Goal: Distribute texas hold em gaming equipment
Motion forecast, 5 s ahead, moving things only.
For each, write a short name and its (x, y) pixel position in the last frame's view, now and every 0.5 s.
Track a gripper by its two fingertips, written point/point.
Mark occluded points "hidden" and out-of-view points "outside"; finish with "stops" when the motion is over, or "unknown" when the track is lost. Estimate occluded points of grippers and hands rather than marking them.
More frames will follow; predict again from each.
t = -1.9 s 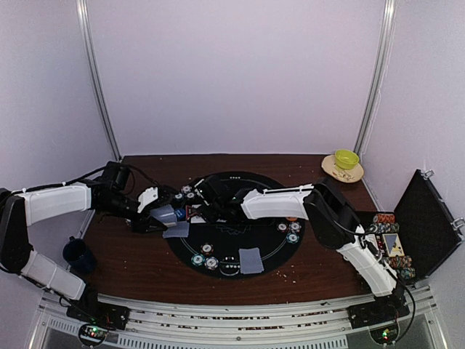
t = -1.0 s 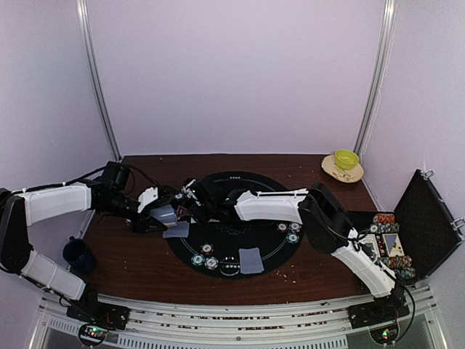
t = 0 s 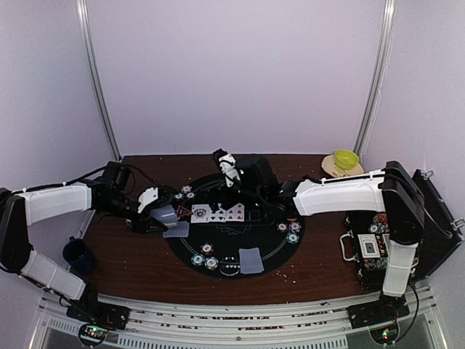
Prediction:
blue-backed card deck: (164, 215) (168, 220) (168, 224) (168, 225) (169, 227) stops
blue-backed playing card: hidden hidden hidden hidden hidden (170, 224) (171, 224) (171, 225) (174, 226) (185, 225) (213, 207)
left gripper: (167, 228)/(167, 206) (171, 233)/(171, 212) (171, 236)/(172, 215) (169, 238)/(172, 217) (170, 239)/(173, 218) stops
right gripper: (212, 208)/(209, 195) (179, 216)/(178, 205) (172, 222)/(170, 215) (173, 225)/(171, 217) (173, 227)/(171, 221) (177, 225)/(176, 221) (178, 225)/(177, 220) (179, 224)/(177, 220) (182, 223)/(182, 221) (195, 220)/(194, 217) (224, 206)/(223, 204)

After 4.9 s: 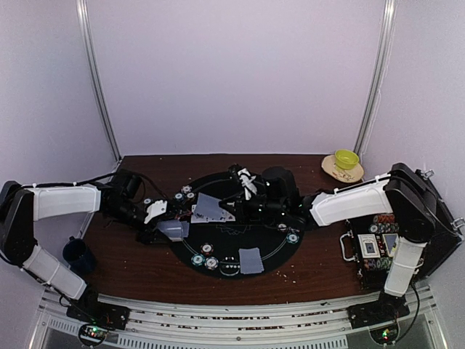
blue-backed playing card: (209, 207) (241, 202) (256, 206) (253, 208) (250, 210) (246, 212) hidden hidden hidden hidden hidden
right gripper: (220, 206)/(219, 204) (248, 208)/(248, 206) (256, 215)/(255, 213) (253, 216)/(251, 214) (249, 218)/(248, 215) (246, 219)/(244, 217) (239, 218)/(237, 214) stops

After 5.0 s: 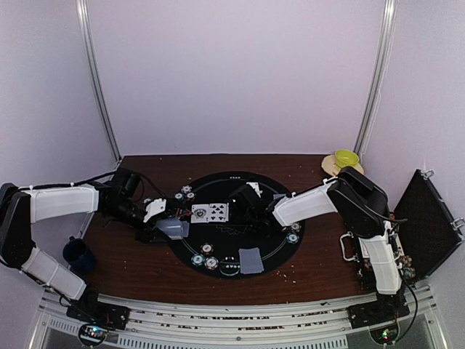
right gripper: (238, 218)/(236, 214) (239, 218)/(238, 214) (238, 215)/(236, 207) (237, 211)/(234, 199) (217, 201)/(215, 187) (180, 222)/(177, 211) (174, 227)/(172, 220) (176, 227)/(174, 221) (174, 228)/(173, 223) (169, 232)/(167, 226) (171, 233)/(169, 229)

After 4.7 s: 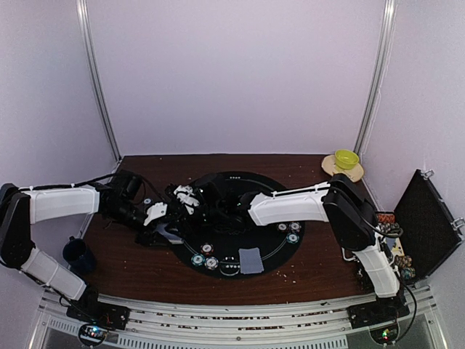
blue-backed playing card: (169, 228) (171, 230) (172, 231) (173, 231) (173, 231) (173, 231) (174, 231) (183, 228) (211, 213) (252, 197) (265, 198)
right gripper: (168, 233)/(166, 228) (173, 232)/(172, 229) (178, 230)/(176, 228) (179, 229)/(177, 226) (179, 230)/(178, 227) (180, 232)/(179, 230) (182, 231)/(181, 229) (191, 225)/(190, 223) (220, 212)/(219, 210) (259, 204)/(258, 202) (268, 207)/(268, 205)

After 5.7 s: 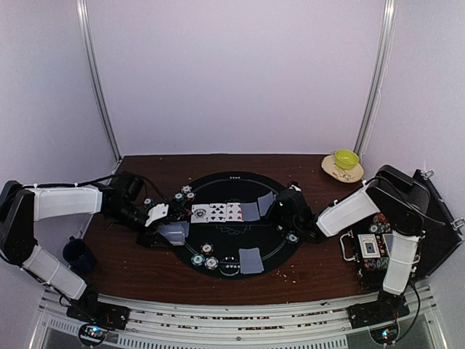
blue-backed card deck: (171, 233) (171, 233) (171, 233) (171, 233) (171, 233) (172, 228) (177, 211) (202, 177) (223, 173) (232, 181) (233, 180)
left gripper: (171, 245)/(174, 223) (171, 245)/(174, 223) (171, 245)/(174, 223) (171, 245)/(174, 223) (171, 245)/(174, 223) (173, 240)/(175, 218) (179, 223)/(182, 201) (201, 188)/(207, 168) (222, 183)/(228, 165) (231, 189)/(236, 174) (232, 189)/(237, 173)
right gripper: (270, 212)/(269, 210) (269, 213)/(268, 211) (269, 215)/(269, 212) (270, 219)/(269, 212) (270, 215)/(268, 206) (267, 207)/(265, 195) (264, 201)/(264, 185) (278, 205)/(277, 190) (276, 216)/(275, 199) (270, 219)/(270, 203) (265, 219)/(265, 204)

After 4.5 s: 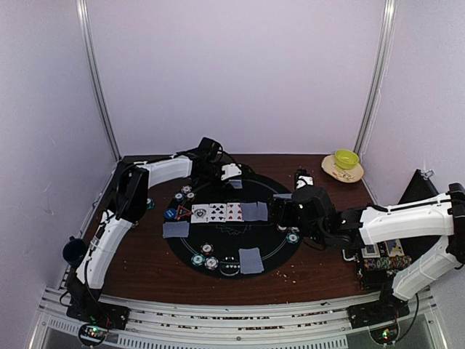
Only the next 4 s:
left gripper: (231, 190)/(236, 174) (232, 189)/(237, 173) (232, 188)/(237, 172) (232, 188)/(237, 171) (231, 188)/(237, 170) (226, 191)/(233, 172) (209, 190)/(218, 176) (160, 187)/(175, 176) (121, 207)/(139, 191)
right gripper: (270, 220)/(270, 204) (265, 219)/(265, 204) (264, 217)/(264, 203) (263, 217)/(263, 203) (263, 217)/(263, 203) (264, 216)/(265, 201) (276, 207)/(277, 189) (298, 195)/(298, 176) (314, 197)/(315, 178)

